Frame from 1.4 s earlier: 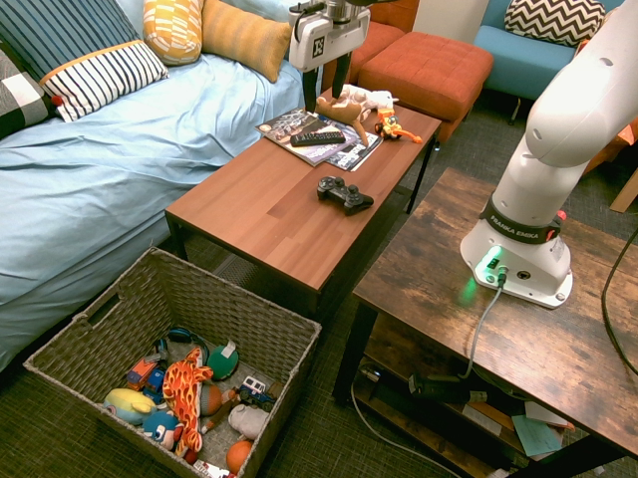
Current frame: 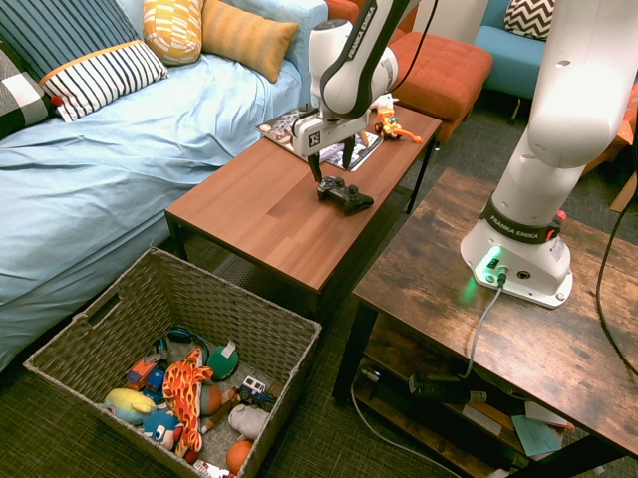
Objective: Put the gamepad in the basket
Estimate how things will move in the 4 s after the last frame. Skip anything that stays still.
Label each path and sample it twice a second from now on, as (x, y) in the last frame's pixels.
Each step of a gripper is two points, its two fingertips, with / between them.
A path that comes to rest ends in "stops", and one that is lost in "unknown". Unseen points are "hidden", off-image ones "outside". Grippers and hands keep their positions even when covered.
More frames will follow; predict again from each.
black gamepad: (345, 195) (345, 195) (346, 194) (345, 194) (333, 179) (284, 157) (221, 200) (212, 281) (220, 310)
gripper: (342, 168)/(319, 180) (349, 183)/(325, 195) (350, 191)/(327, 202) (347, 194)/(326, 203) (339, 180)/(325, 186) (284, 143)/(269, 153) (210, 188)/(196, 205) (208, 271)/(199, 292) (215, 304)/(208, 325)

